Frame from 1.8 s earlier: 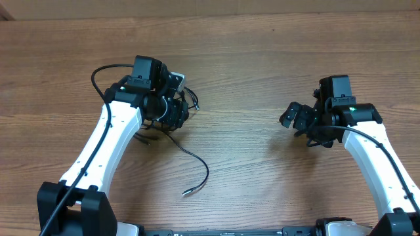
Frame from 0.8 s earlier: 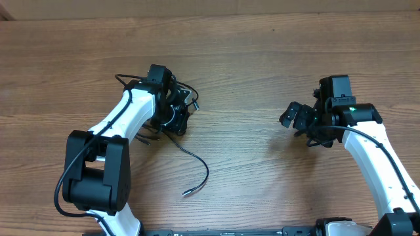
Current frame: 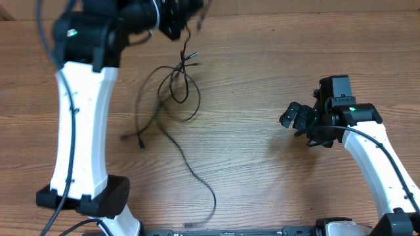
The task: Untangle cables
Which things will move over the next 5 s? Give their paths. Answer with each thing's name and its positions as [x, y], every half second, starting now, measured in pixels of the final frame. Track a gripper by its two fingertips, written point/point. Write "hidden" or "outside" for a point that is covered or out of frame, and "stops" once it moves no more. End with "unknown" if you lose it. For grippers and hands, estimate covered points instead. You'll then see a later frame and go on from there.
thick black USB cable: [182, 56] [222, 56] [221, 55] [212, 54] [217, 54] [228, 54] [233, 52] [220, 45] [218, 60] [244, 80] [244, 81]
long black cable with silver plug: [180, 134] [209, 141] [208, 141] [206, 139] [208, 139] [213, 137] [217, 136] [219, 136] [222, 136] stops
thin short black cable: [167, 98] [211, 98] stops
robot's left gripper: outside outside outside outside outside outside outside [161, 2]/[161, 2] [168, 45]/[168, 45] [226, 77]/[226, 77] [228, 77]/[228, 77]
robot's right gripper: [283, 120]/[311, 134] [283, 120]/[310, 134] [283, 119]/[310, 134] [260, 96]/[282, 100] [227, 87]/[239, 63] [217, 72]/[227, 58] [222, 71]/[222, 71] [233, 57]/[233, 57] stops

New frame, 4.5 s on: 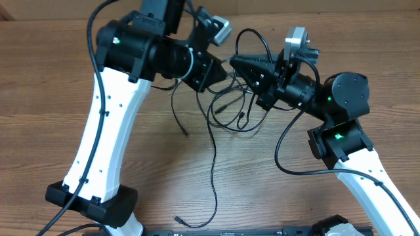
thick black USB cable: [244, 80] [244, 81] [244, 81] [247, 79] [273, 70] [337, 80] [373, 105] [364, 87] [359, 72] [393, 90] [405, 116]
long black cable with silver plug: [223, 136] [223, 136] [223, 136] [223, 136] [225, 136] [230, 138] [243, 144] stops
robot's left gripper: [226, 77]/[226, 77] [228, 77]/[228, 77] [228, 77]/[228, 77] [236, 79]/[236, 79] [218, 71]/[239, 97] [212, 72]/[234, 98] [206, 73]/[229, 99] stops
robot's right gripper: [234, 58]/[234, 58] [236, 58]/[236, 58] [233, 70]/[240, 65] [235, 70]/[235, 70] [284, 52]/[284, 52] [361, 61]/[361, 61] outside [373, 66]/[373, 66] [373, 45]/[373, 45] outside outside

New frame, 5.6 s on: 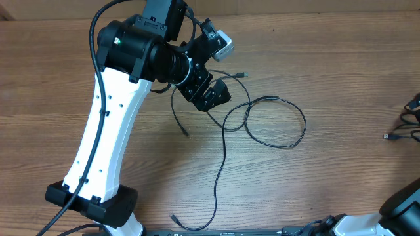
thick black USB cable: [407, 128] [407, 141] [402, 151] [393, 158] [386, 164] stops
long black cable with silver plug: [246, 146] [246, 146] [246, 146] [246, 146] [246, 146] [246, 146] [246, 146] [249, 140] [253, 130] [258, 119] [269, 81]
robot's right gripper: outside outside [401, 135]/[415, 166] [362, 119]/[366, 146] [375, 93]/[361, 107] [336, 79]/[335, 94] [302, 102]/[323, 117] [286, 123]/[307, 133] [292, 131]/[292, 131] [321, 36]/[321, 36] outside

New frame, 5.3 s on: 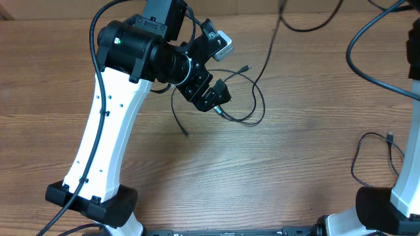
long black cable with silver plug: [276, 56] [263, 78] [264, 79] [264, 79] [264, 79] [264, 79] [263, 79] [261, 81] [272, 63] [299, 38] [338, 41]
robot's right gripper: outside outside [310, 2]/outside [286, 41]/[314, 48] [269, 50]/[294, 63] [260, 70]/[280, 82] [263, 73]/[277, 81] [271, 80]/[271, 80] [285, 59]/[285, 59] outside [380, 3]/[380, 3]

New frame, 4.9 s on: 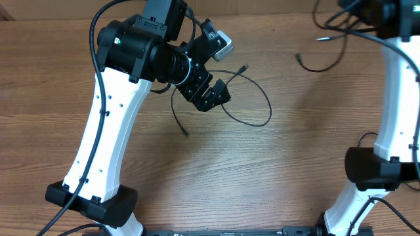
long black cable with silver plug: [328, 38] [404, 62] [413, 109] [403, 119] stops
thin short black cable: [223, 98] [223, 98] [223, 98] [223, 98] [223, 98] [223, 98] [221, 98] [219, 98] [213, 97] [205, 95] [215, 92]
robot's right gripper: outside outside outside outside [418, 52]/outside [296, 54]/[323, 63] [262, 98]/[286, 103] [252, 104]/[272, 111] [232, 100]/[249, 106] [222, 93]/[234, 98] [250, 100]/[250, 100]

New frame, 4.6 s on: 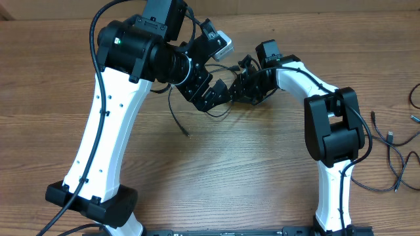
thin short black cable: [203, 94] [218, 92] [288, 71] [358, 50] [352, 62] [352, 67] [353, 70] [354, 73] stops
robot's right gripper: [227, 97]/[230, 98] [259, 88]/[259, 88] [370, 7]/[370, 7] [419, 16]/[419, 16] [389, 41]/[399, 54] [376, 65]/[399, 88] [357, 77]/[382, 98] [267, 67]/[298, 75] [247, 63]/[278, 69] stops

